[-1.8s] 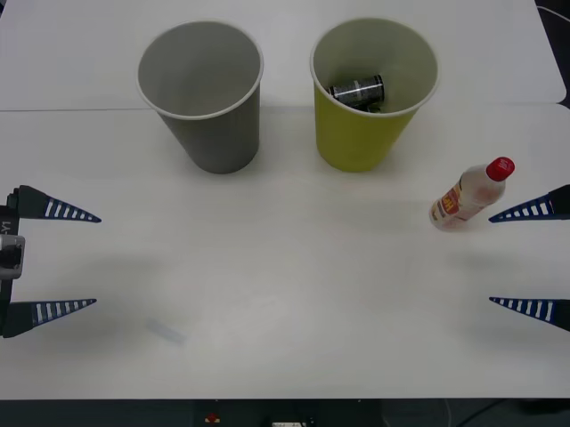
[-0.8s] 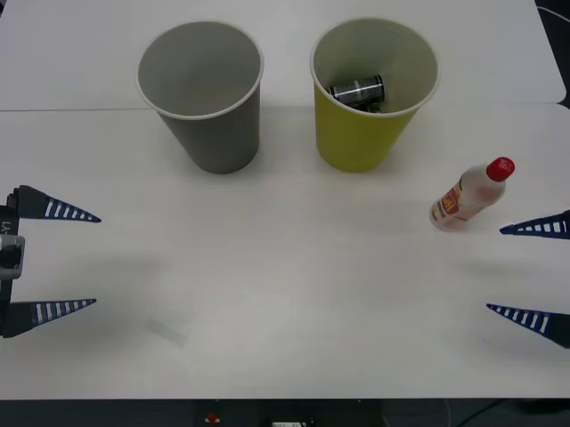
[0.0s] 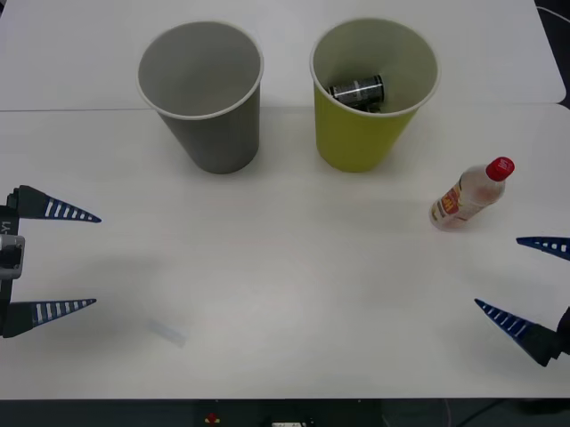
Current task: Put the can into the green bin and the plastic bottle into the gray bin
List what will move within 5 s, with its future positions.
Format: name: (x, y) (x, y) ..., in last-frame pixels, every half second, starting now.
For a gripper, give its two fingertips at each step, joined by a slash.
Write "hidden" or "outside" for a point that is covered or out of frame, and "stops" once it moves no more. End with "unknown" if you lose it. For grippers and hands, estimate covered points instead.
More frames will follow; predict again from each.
plastic bottle with red cap: (470, 195) (470, 195) (470, 195) (470, 195) (470, 195) (470, 195) (470, 195) (470, 195) (470, 190) (469, 182) (477, 174)
robot's right gripper: (481, 299)/(521, 244) (481, 282)/(537, 246) (472, 261)/(536, 242) (461, 246)/(522, 234) (452, 231)/(511, 221) (446, 219)/(504, 210) (440, 202)/(497, 194) (435, 190)/(492, 183) (449, 187)/(475, 183) (454, 184)/(468, 181) (459, 177)/(473, 173)

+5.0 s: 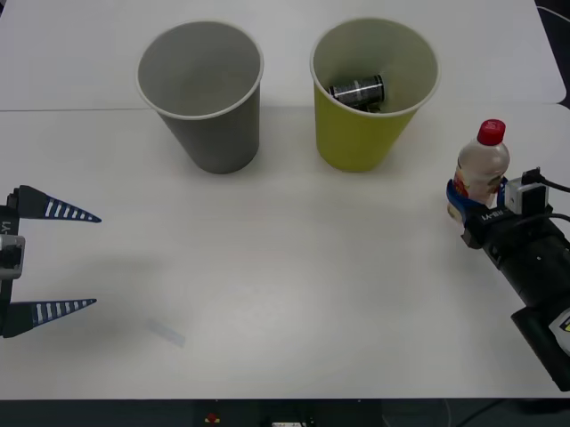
plastic bottle with red cap: (477, 174) (491, 179) (494, 169) (480, 143) (423, 87) (351, 39) (277, 11) (217, 10) (194, 27) (215, 72) (231, 104)
robot's right gripper: (459, 177)/(473, 173) (470, 188)/(482, 179) (475, 192)/(486, 183) (458, 164)/(468, 156) (398, 114)/(407, 104) (326, 54)/(335, 46) (253, 21)/(264, 14) (186, 11)/(199, 4) (170, 19)/(183, 11) (160, 25)/outside (206, 20)/outside

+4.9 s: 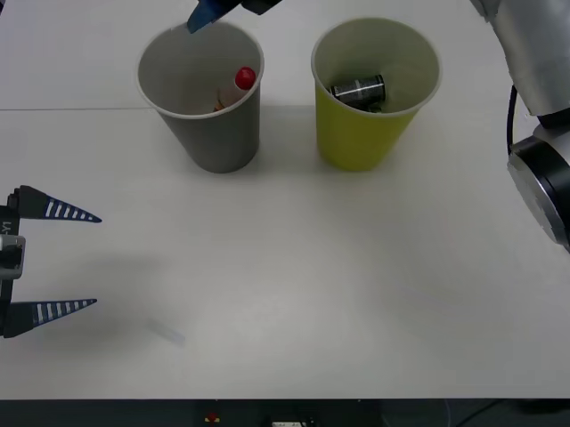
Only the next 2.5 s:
robot's right gripper: (192, 18)/outside (261, 37)/outside (345, 102)/(370, 45) (418, 160)/(436, 91) (470, 203)/(481, 133) (500, 238)/(505, 168)

